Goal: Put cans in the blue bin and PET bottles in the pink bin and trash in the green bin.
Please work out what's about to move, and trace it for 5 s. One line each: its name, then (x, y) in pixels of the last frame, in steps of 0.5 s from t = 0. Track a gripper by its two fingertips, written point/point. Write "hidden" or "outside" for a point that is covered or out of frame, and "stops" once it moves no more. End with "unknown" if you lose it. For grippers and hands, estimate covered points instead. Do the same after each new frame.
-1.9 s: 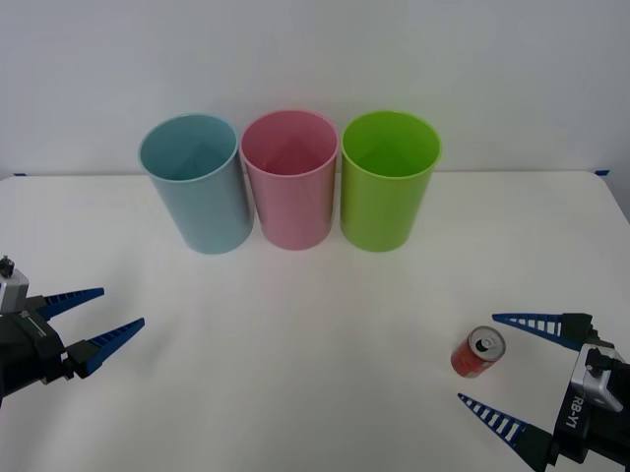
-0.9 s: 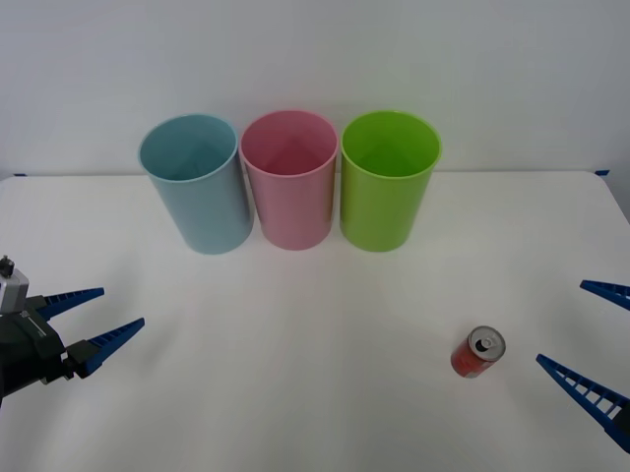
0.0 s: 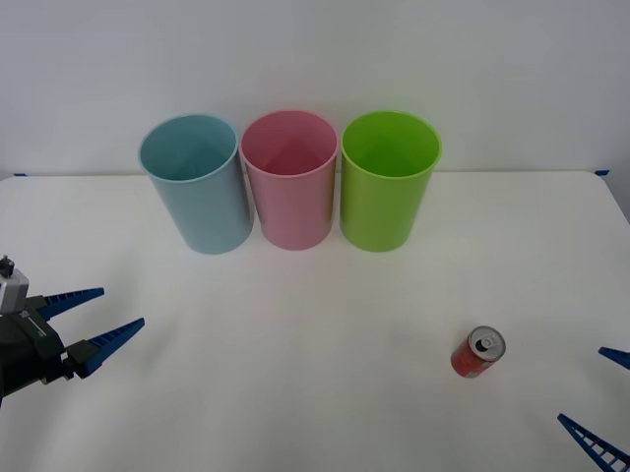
red soda can: (478, 352) (478, 352) (478, 352) (478, 352) (478, 352) (478, 352) (476, 352) (472, 352) (472, 342) (471, 310) (440, 251)
robot's right gripper: (567, 415)/(604, 354) (531, 425)/(568, 371) (492, 405)/(536, 363) (466, 384)/(510, 347) (451, 371)/(496, 337) (436, 359)/(481, 327) (442, 352)/(473, 330) (456, 341)/(460, 338) (452, 337)/(457, 333) (451, 299)/(455, 294) (420, 242)/(425, 237)

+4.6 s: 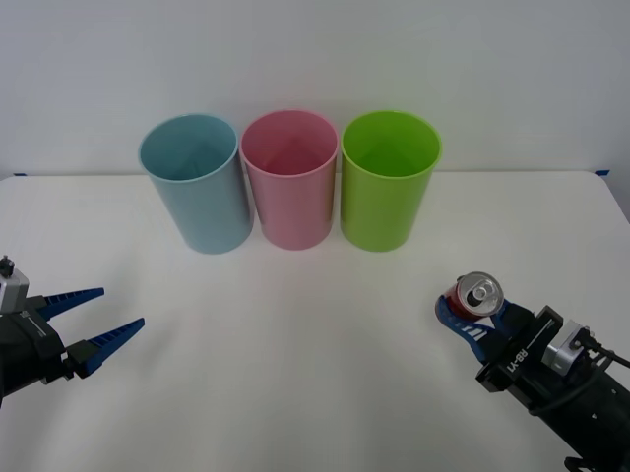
red soda can: (470, 300) (431, 238) (363, 165) (304, 132) (244, 100) (202, 81) (193, 89) (184, 98) (179, 103) hidden hidden
robot's right gripper: (447, 289)/(452, 284) (408, 227)/(413, 221) (340, 152)/(346, 147) (274, 95)/(281, 92) (218, 70)/(225, 67) (180, 70)/(186, 67) (162, 84)/(168, 81) (168, 101)/(173, 98) (159, 110)/(185, 94) (143, 119)/(199, 85) (138, 95)/(197, 62)

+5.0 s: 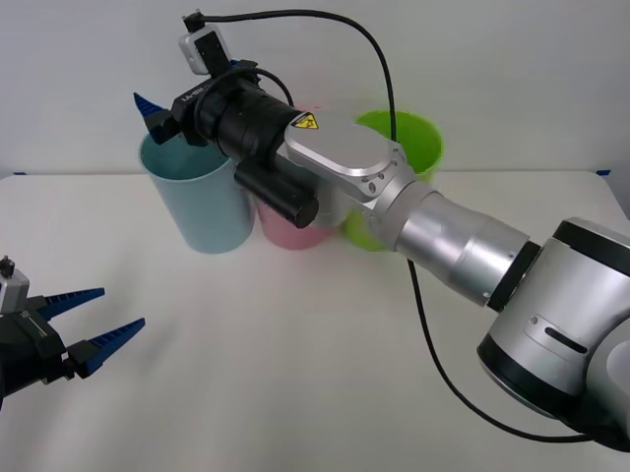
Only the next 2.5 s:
robot's right gripper: (138, 95)/(197, 62) (169, 83)/(228, 45) (258, 119)/(315, 77) (356, 201)/(407, 147) (421, 307)/(462, 245) (468, 362)/(497, 293)

